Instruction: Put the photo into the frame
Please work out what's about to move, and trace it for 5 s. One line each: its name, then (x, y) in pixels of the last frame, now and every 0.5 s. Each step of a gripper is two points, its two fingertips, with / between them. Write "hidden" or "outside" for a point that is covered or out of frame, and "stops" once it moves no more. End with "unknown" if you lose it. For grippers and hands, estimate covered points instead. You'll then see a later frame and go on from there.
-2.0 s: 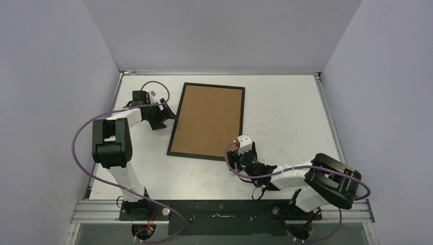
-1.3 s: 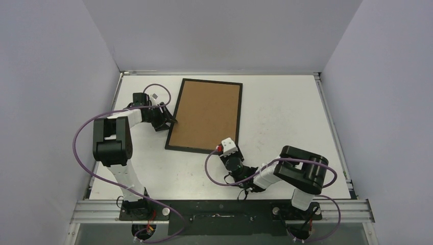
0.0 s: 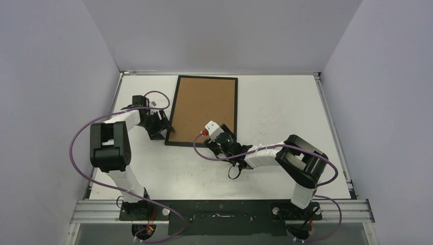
black picture frame: (204, 111) (204, 111) (204, 111) (204, 110) (201, 108) (198, 106) (197, 106) (195, 105) stops
brown backing board: (204, 111) (204, 111) (204, 111) (204, 110) (201, 108) (198, 106) (197, 106) (195, 105) stops
robot's left gripper: (165, 138)/(174, 131) (165, 146)/(174, 139) (167, 149)/(172, 145) (163, 141)/(166, 139) (163, 141)/(165, 140) (163, 141)/(166, 139) (164, 141)/(166, 139) (164, 140)/(166, 139) (161, 138)/(163, 137) stops
robot's right gripper: (215, 142)/(224, 133) (213, 142)/(219, 130) (213, 141)/(217, 129) (212, 141)/(217, 129) (212, 136)/(217, 125) (208, 136)/(211, 124) (195, 136)/(197, 124) (190, 133)/(191, 122) (187, 131)/(189, 121) stops

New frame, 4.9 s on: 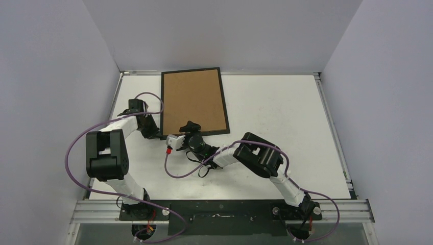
black picture frame: (194, 103) (194, 104) (194, 104) (194, 104) (195, 104) (197, 109) (203, 118) (216, 125) stops
brown backing board: (194, 103) (194, 104) (194, 104) (194, 104) (195, 104) (197, 109) (203, 118) (216, 125) stops
robot's left gripper: (160, 137)/(162, 136) (162, 142)/(164, 140) (160, 144)/(166, 140) (155, 132)/(167, 124) (158, 117)/(167, 111) (166, 114)/(173, 111) (173, 106)/(180, 105) (191, 101)/(199, 100) (166, 111)/(176, 104) (171, 133)/(178, 126) (173, 132)/(180, 127)
robot's right gripper: (186, 130)/(189, 119) (189, 111)/(195, 100) (204, 105)/(217, 96) (237, 110)/(252, 115) (226, 111)/(239, 117) (222, 121)/(231, 125) (201, 153)/(213, 154) (203, 148)/(216, 148) (248, 102)/(264, 107) (252, 110)/(267, 116) (252, 111)/(266, 116)

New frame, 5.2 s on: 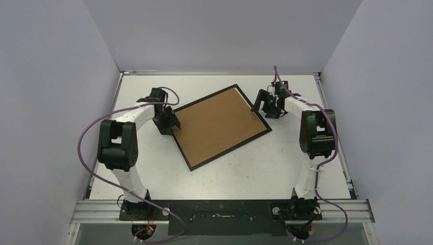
black picture frame: (216, 125) (217, 124) (217, 124) (218, 124) (219, 123) (221, 121) (223, 119) (224, 118) (225, 117) (225, 115) (227, 113)
brown backing board: (216, 125) (217, 124) (217, 124) (218, 124) (219, 123) (221, 121) (223, 119) (224, 118) (225, 116) (225, 115) (227, 113)
robot's left gripper: (172, 134)/(180, 128) (173, 133)/(179, 130) (174, 132)/(178, 130) (174, 131)/(179, 128) (177, 129)/(182, 126) (180, 126)/(184, 123) (183, 123)/(186, 120) (184, 120)/(187, 118) (184, 120)/(189, 118) (185, 116)/(189, 115) (187, 115)/(192, 112)

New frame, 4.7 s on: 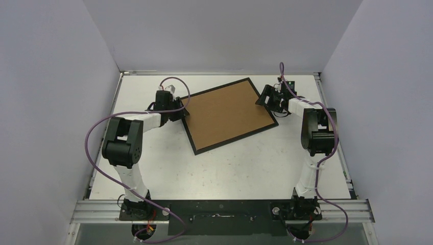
black picture frame: (225, 114) (228, 113) (224, 119) (220, 131) (222, 137) stops
brown backing board: (225, 114) (228, 112) (224, 118) (220, 130) (222, 137) stops
robot's left gripper: (185, 116)/(190, 114) (188, 114)/(191, 111) (185, 122)/(188, 119) (178, 142)/(182, 139) (182, 143)/(185, 139) (176, 146)/(184, 139) (170, 142)/(173, 138) (172, 137)/(173, 136) (170, 138)/(171, 136) (167, 133)/(171, 129) (169, 129)/(173, 124)
robot's right gripper: (255, 104)/(268, 109) (257, 103)/(270, 108) (253, 106)/(267, 109) (247, 116)/(262, 118) (246, 120)/(265, 120) (216, 147)/(232, 136) (192, 162)/(205, 148) (185, 158)/(197, 144) (184, 156)/(195, 142) (187, 148)/(194, 138) (201, 131)/(213, 122)

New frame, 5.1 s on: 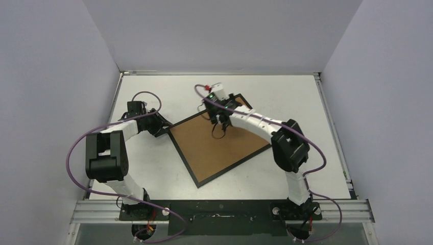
robot's left gripper: (168, 130)/(172, 125) (172, 132)/(175, 129) (173, 131)/(176, 128) (176, 130)/(179, 126) (182, 125)/(185, 121) (179, 125)/(183, 119) (173, 134)/(179, 129) stops
robot's right gripper: (219, 117)/(234, 112) (250, 108)/(266, 111) (249, 113)/(264, 116) (249, 113)/(264, 118) (248, 110)/(262, 115) (242, 109)/(255, 114) (242, 109)/(255, 114) (243, 112)/(257, 116) (217, 134)/(233, 125) (205, 174)/(208, 154) (195, 180)/(194, 161)

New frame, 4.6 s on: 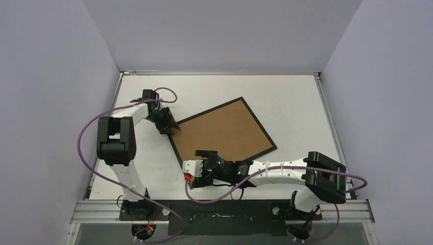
black picture frame: (219, 139) (219, 139) (219, 139) (219, 139) (219, 139) (220, 139) (222, 137) (224, 135) stops
brown backing board: (219, 139) (219, 139) (219, 139) (219, 139) (219, 139) (219, 137) (221, 133) (224, 129) (226, 125) (224, 122) (222, 121)
robot's left gripper: (174, 134)/(180, 130) (174, 134)/(179, 130) (174, 134)/(179, 130) (174, 134)/(179, 130) (175, 134)/(180, 130) (174, 133)/(182, 126) (166, 130)/(178, 122) (186, 138)/(192, 131) (192, 121)/(192, 119) (189, 113)/(189, 112) (186, 111)/(186, 110)
robot's right gripper: (199, 175)/(201, 155) (193, 182)/(191, 164) (193, 182)/(190, 164) (194, 179)/(191, 168) (196, 174)/(195, 169) (195, 170)/(195, 168) (196, 160)/(196, 159) (197, 157)/(197, 156) (201, 153)/(208, 138) (209, 125)/(228, 108) (258, 107)/(276, 114)

